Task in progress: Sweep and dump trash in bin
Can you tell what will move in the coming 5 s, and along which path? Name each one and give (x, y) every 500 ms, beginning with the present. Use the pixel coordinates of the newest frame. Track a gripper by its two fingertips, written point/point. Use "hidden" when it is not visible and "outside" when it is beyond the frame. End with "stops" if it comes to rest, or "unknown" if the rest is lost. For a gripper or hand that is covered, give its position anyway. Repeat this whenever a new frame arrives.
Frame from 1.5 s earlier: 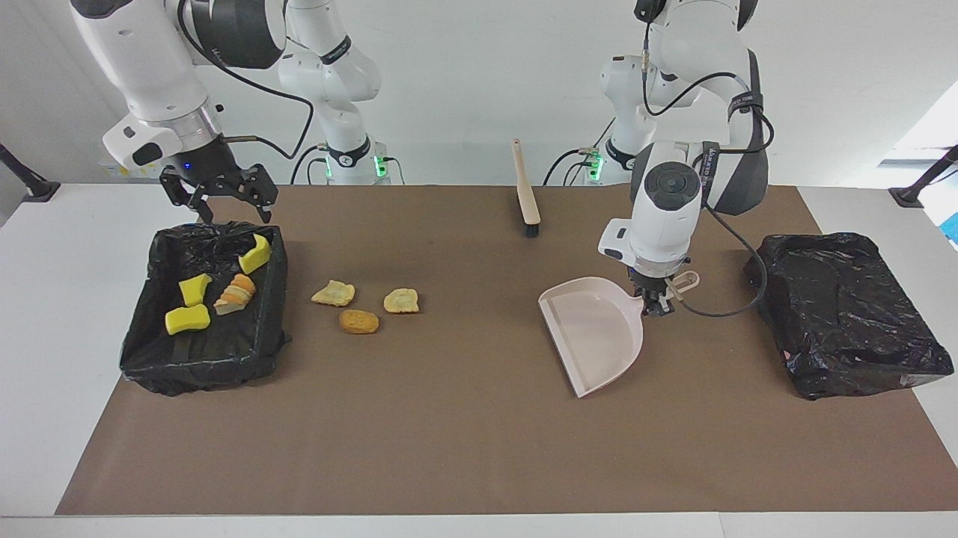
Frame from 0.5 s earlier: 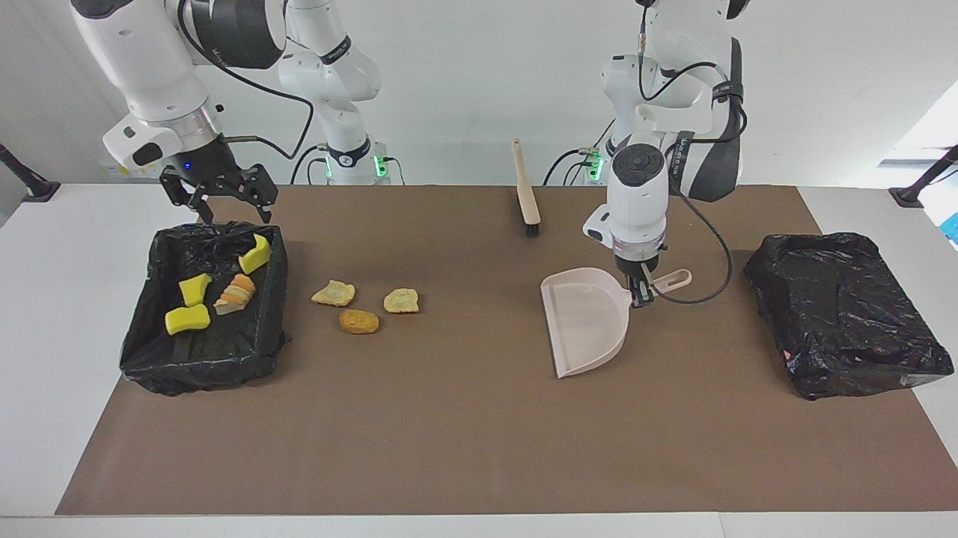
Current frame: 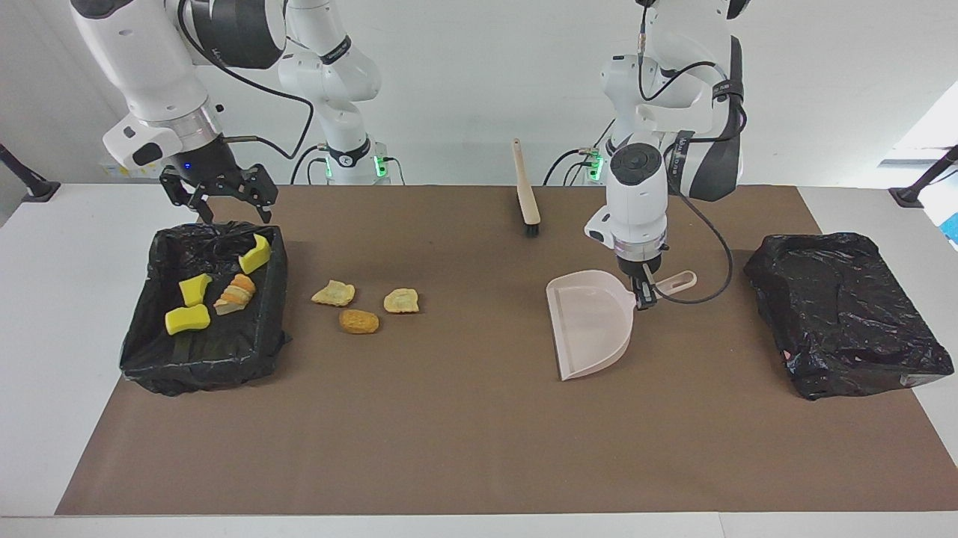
pink dustpan: (593, 320) (594, 320) (594, 320) (601, 320) (622, 318) (628, 313) (625, 308) stops
robot's left gripper: (638, 295)/(642, 308) (640, 296)/(644, 309) (640, 296)/(644, 309) (643, 297)/(647, 309) (674, 297)/(679, 310) (676, 295)/(681, 307) (674, 292)/(678, 304) stops
robot's right gripper: (212, 220)/(266, 220) (212, 220)/(266, 220) (257, 211)/(308, 207) (361, 197)/(405, 187) (444, 187)/(483, 182) (495, 171)/(531, 169) (511, 174)/(540, 172) (507, 165)/(532, 164) stops

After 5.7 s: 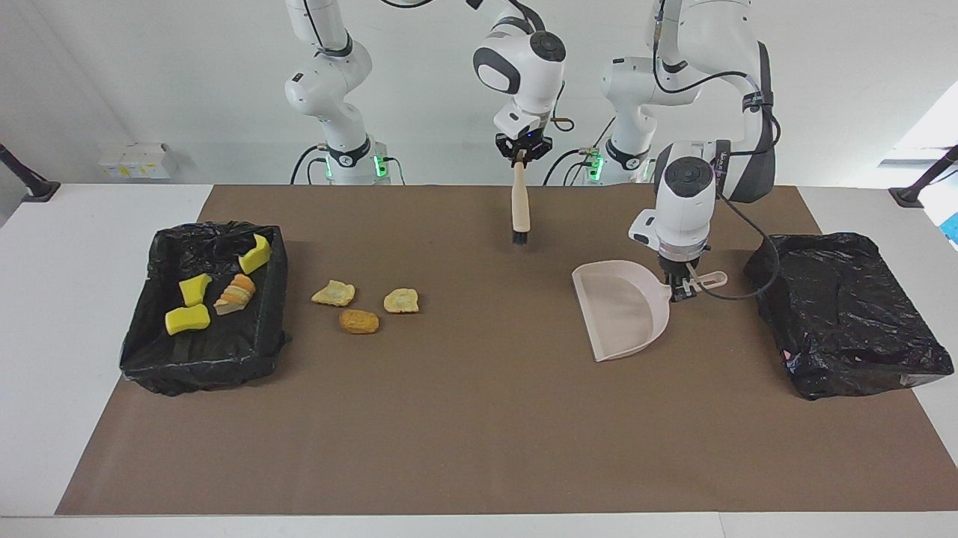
pink dustpan: (623, 305) (583, 306) (540, 311) (527, 314) (521, 303) (524, 294) (524, 293) (524, 293) (529, 297) (548, 303) (600, 286)
beige hand brush: (519, 199) (436, 243) (356, 271) (326, 272) (315, 263) (365, 284) (425, 284) (466, 273) (498, 263) (467, 251) (486, 221)
pale croissant piece: (334, 293) (334, 293) (334, 293) (334, 293) (337, 293) (382, 301) (443, 301) (492, 291) (524, 287) (537, 294) (588, 276)
pale croissant piece: (401, 300) (401, 300) (401, 300) (401, 300) (402, 300) (418, 300) (470, 289) (498, 274) (522, 268) (537, 275) (584, 259)
golden brown nugget: (358, 321) (358, 321) (358, 321) (358, 321) (360, 322) (392, 328) (458, 325) (522, 307) (549, 297) (570, 305) (624, 289)
robot's left gripper: (671, 288)/(677, 300) (630, 286)/(636, 297) (585, 284)/(592, 295) (570, 289)/(578, 299) (565, 278)/(570, 288) (567, 270)/(572, 281) (568, 270)/(573, 280) (568, 270)/(573, 280) (572, 273)/(577, 283) (594, 281)/(600, 292) (648, 263)/(656, 275)
robot's right gripper: (514, 165)/(523, 166) (451, 202)/(461, 207) (376, 229)/(385, 234) (335, 226)/(345, 229) (323, 219)/(333, 222) (364, 242)/(374, 243) (416, 244)/(426, 243) (459, 234)/(468, 231) (489, 220)/(498, 217) (460, 209)/(470, 207) (480, 180)/(491, 179)

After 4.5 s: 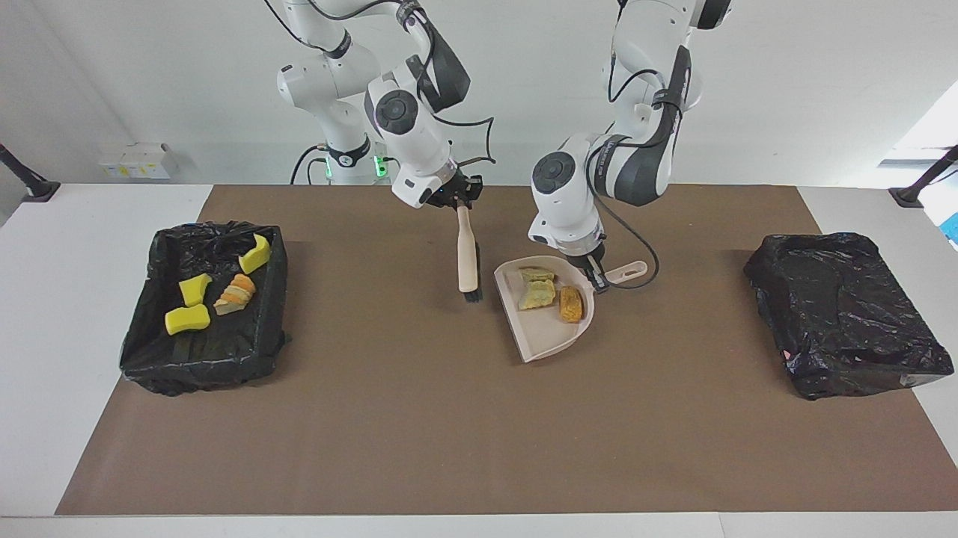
pink dustpan: (548, 303) (601, 286) (740, 276) (846, 271) (884, 273) (905, 271) (914, 260) (855, 272) (733, 305) (644, 325) (577, 329)
beige hand brush: (467, 251) (486, 220) (513, 218) (533, 217) stops
pale croissant piece: (537, 294) (589, 275) (724, 266) (827, 261) (858, 266) (841, 275) (798, 279) stops
pale croissant piece: (537, 275) (584, 259) (712, 248) (813, 242) (853, 244) (850, 252) (826, 260) stops
golden brown nugget: (570, 305) (625, 289) (765, 276) (874, 268) (902, 274) (878, 303) (853, 341) (861, 348) stops
robot's left gripper: (594, 281)/(600, 291) (650, 263)/(657, 275) (786, 249)/(798, 260) (911, 233)/(927, 242) (957, 240)/outside outside outside (917, 225)/(930, 238) (766, 261)/(780, 271) (643, 277)/(659, 281) (566, 285)/(581, 286)
robot's right gripper: (459, 209)/(470, 207) (481, 180)/(491, 179) (514, 176)/(523, 176) (526, 185)/(536, 185) (526, 185)/(535, 185) (518, 185)/(543, 183) (513, 179)/(548, 178) (482, 177)/(521, 174) (435, 202)/(476, 203) (377, 243)/(422, 241) (279, 256)/(331, 254)

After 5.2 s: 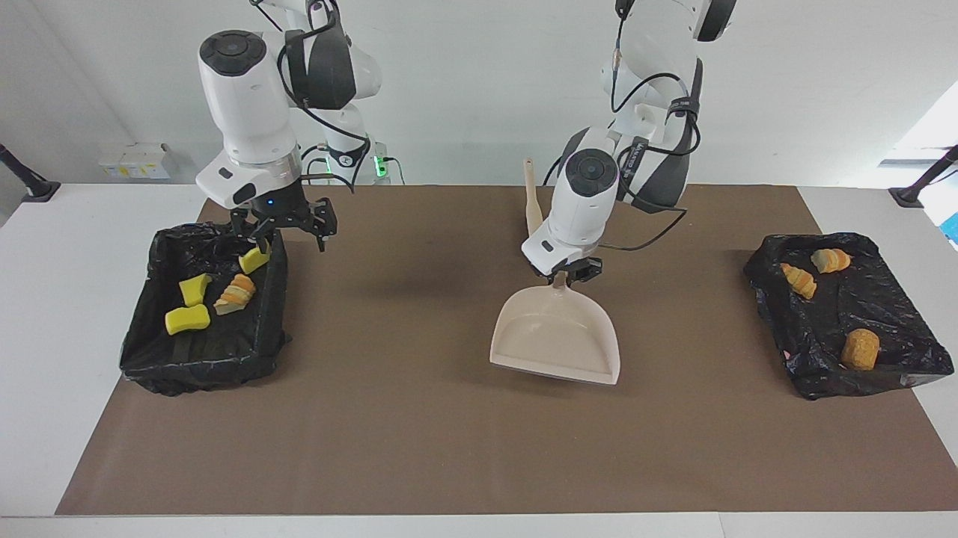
pink dustpan: (555, 330) (549, 341) (551, 349) (545, 353) stops
robot's left gripper: (552, 283)/(567, 285) (541, 294)/(556, 295) (536, 305)/(551, 305) (526, 305)/(554, 306) (545, 281)/(588, 280) (648, 236)/(696, 233) (737, 198)/(789, 198) (759, 192)/(812, 192) (753, 195)/(804, 196) stops
robot's right gripper: (266, 250)/(320, 248) (217, 208)/(273, 208) stops

